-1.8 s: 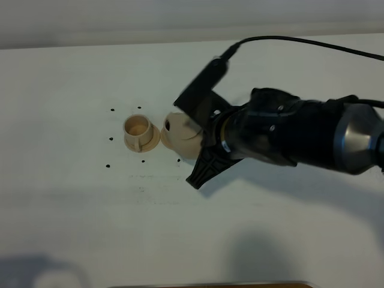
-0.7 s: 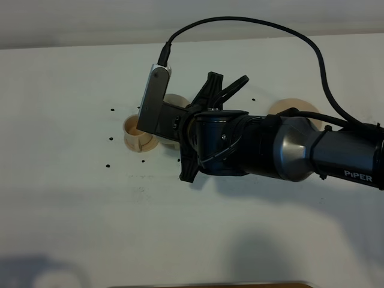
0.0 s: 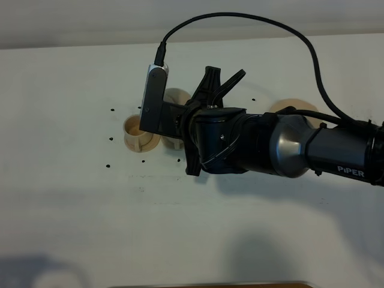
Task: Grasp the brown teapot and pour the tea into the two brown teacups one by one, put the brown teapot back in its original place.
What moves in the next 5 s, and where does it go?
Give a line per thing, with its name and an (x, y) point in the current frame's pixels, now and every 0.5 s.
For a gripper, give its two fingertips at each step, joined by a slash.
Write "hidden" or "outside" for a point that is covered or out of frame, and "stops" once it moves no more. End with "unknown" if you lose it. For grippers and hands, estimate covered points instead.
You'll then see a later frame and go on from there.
brown teapot: (173, 112) (172, 111) (170, 111) (167, 110) (163, 109) (161, 107) stops
black robot gripper: (186, 124)/(188, 118) (184, 123)/(185, 116) (181, 121)/(181, 115) (178, 120)/(178, 114) (174, 119)/(173, 112) (172, 117)/(171, 110) (172, 117)/(170, 110) (173, 116)/(171, 110) (171, 115)/(169, 109) stops

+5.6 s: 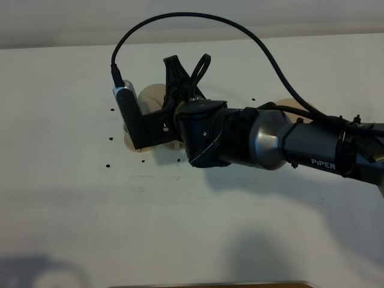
black robot gripper: (170, 115)/(168, 109) (171, 110)/(168, 104) (170, 110)/(168, 104) (171, 109)/(168, 103) (171, 107)/(168, 101) stops

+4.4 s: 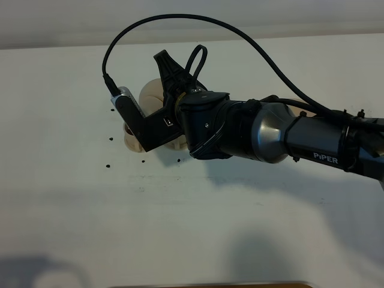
brown teapot: (161, 101) (160, 100) (160, 100) (160, 100) (160, 100) (160, 100) (160, 99) (167, 101) (164, 116) (148, 137) (141, 154)
black robot gripper: (173, 107)/(168, 101) (172, 106)/(167, 100) (172, 105)/(167, 100) (172, 105)/(167, 100) (172, 105)/(167, 100) (172, 105)/(167, 100) (171, 106)/(168, 100) (178, 112)/(178, 106) (175, 130)/(179, 125) (162, 153)/(167, 148) (155, 169)/(160, 165)

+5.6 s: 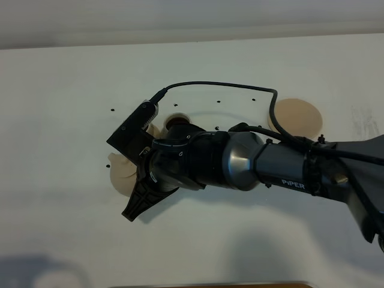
brown teapot: (131, 175) (190, 133) (248, 91) (277, 82) (286, 96) (295, 110) (295, 112) stops
black robot gripper: (145, 190)/(151, 185) (204, 149)/(210, 145) (263, 107)/(269, 104) (291, 99)/(297, 97) (298, 114)/(305, 111) (305, 128)/(312, 125) (302, 132)/(316, 127) (299, 137)/(320, 129) (306, 125)/(319, 108) (334, 112)/(330, 81) (367, 115)/(364, 80)

